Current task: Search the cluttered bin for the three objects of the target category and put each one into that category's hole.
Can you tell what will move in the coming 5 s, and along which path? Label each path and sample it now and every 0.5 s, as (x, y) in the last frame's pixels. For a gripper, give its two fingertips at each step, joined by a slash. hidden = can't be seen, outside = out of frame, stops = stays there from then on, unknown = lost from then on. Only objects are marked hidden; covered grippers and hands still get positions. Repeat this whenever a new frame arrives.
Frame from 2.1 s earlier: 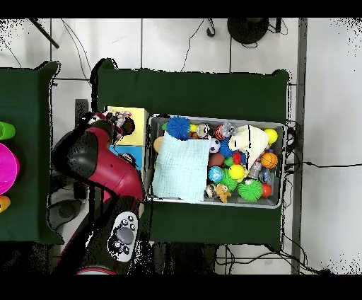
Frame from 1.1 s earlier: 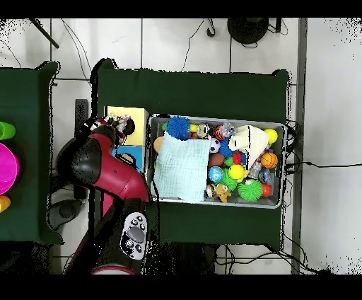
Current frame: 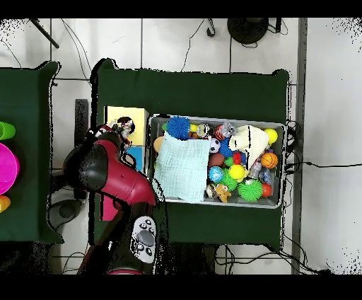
gripper: (120, 128)/(120, 128) (122, 129)/(122, 129) (124, 129)/(124, 129) (130, 128)/(130, 128) (131, 127)/(131, 127) (133, 125)/(133, 125) (133, 123)/(133, 123) (133, 122)/(133, 122) (133, 124)/(133, 124) (126, 121)/(134, 126) (127, 121)/(135, 127)

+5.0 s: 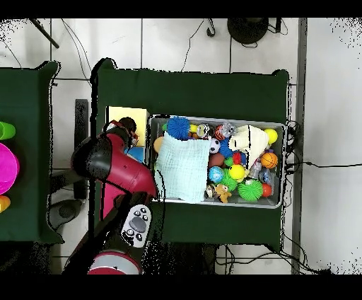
gripper: (127, 122)/(135, 127) (130, 129)/(130, 129) (126, 132)/(126, 132) (130, 139)/(130, 139) (151, 136)/(151, 136) (180, 131)/(188, 138) (198, 131)/(207, 139) (185, 138)/(194, 145) (167, 148)/(176, 154) (165, 155)/(174, 161) (170, 159)/(179, 164)

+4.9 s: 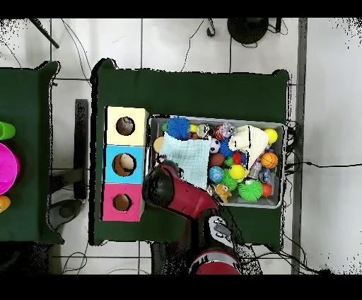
light blue towel: (182, 168) (183, 168) (184, 167) (184, 166) (184, 166) (184, 166) (183, 165) (182, 165) (183, 163) (194, 163) (214, 165)
gripper: (168, 159)/(177, 164) (174, 158)/(183, 164) (177, 155)/(186, 160) (184, 154)/(184, 154) (184, 154)/(184, 154) (181, 157)/(181, 157) (180, 157)/(180, 157) (179, 159)/(179, 159) (183, 159)/(183, 159) (208, 164)/(208, 164) (230, 172)/(230, 172)

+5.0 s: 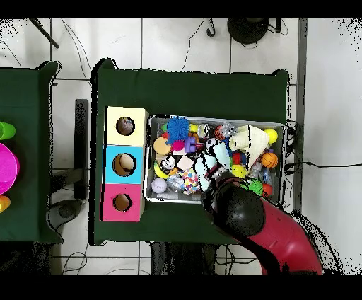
light blue towel: (214, 165) (226, 172) (227, 174) (225, 175) (227, 177) (234, 173) (234, 170) stops
gripper: (224, 170)/(224, 170) (239, 175)/(239, 175) (237, 176)/(237, 176) (231, 175)/(231, 175) (239, 175)/(239, 175) (252, 173)/(252, 173) (245, 168)/(254, 175) (239, 164)/(248, 170) (209, 156)/(221, 161) (186, 152)/(198, 155) (194, 151)/(204, 155)

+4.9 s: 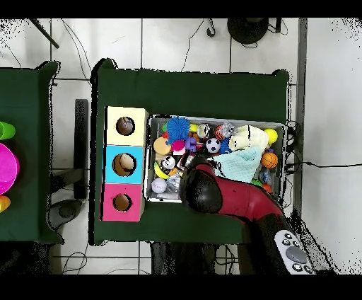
polka-dot cloth: hidden (192, 181) (192, 181) (192, 181) (192, 181) (192, 181) (191, 182) (185, 181) (179, 179) (172, 178) (167, 176)
gripper: (194, 151)/(204, 155) (199, 156)/(209, 160) (197, 158)/(207, 162) (193, 163)/(203, 167) (192, 169)/(202, 172) (194, 177)/(200, 179) (198, 182)/(198, 182) (192, 181)/(192, 181) (187, 180)/(187, 180) (183, 183)/(183, 183) (177, 179)/(177, 179)

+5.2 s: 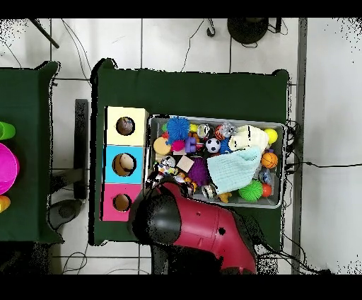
polka-dot cloth: (165, 174) (158, 167) (148, 157) (141, 149) (137, 144) (133, 140) (131, 133) (132, 126) (134, 123) (130, 124) (127, 125)
gripper: (175, 175)/(175, 175) (166, 170)/(166, 170) (156, 161)/(156, 161) (150, 153)/(150, 153) (148, 148)/(148, 148) (146, 146)/(146, 146) (142, 138)/(142, 138) (142, 130)/(142, 130) (147, 126)/(147, 126) (138, 130)/(138, 130) (129, 130)/(129, 130)

